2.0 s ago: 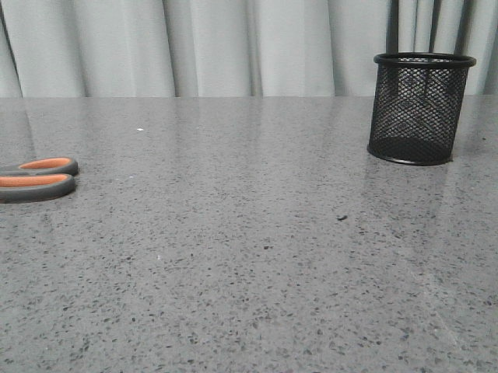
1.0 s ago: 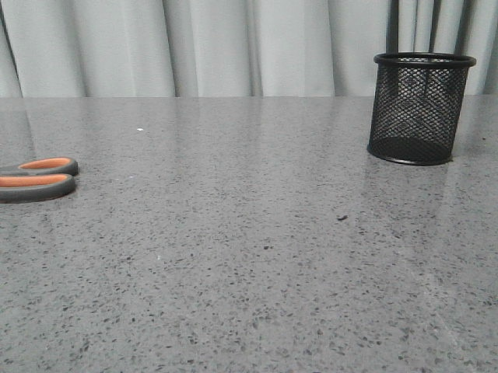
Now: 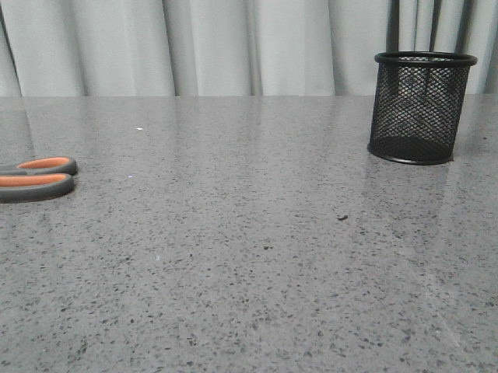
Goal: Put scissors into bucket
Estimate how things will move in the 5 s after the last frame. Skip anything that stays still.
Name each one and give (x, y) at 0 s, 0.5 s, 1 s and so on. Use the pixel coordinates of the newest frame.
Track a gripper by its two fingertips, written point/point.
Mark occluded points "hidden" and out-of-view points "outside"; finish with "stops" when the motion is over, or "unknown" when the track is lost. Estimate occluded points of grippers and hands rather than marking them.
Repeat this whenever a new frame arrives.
robot's left gripper: outside outside outside outside outside outside outside outside outside (17, 114)/(8, 121) outside

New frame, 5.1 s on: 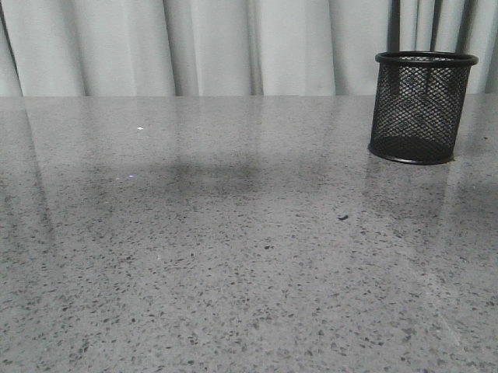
grey and orange scissors: hidden hidden hidden hidden (233, 2) (383, 17) (415, 14) (448, 34) (449, 55) (449, 68) (449, 70)

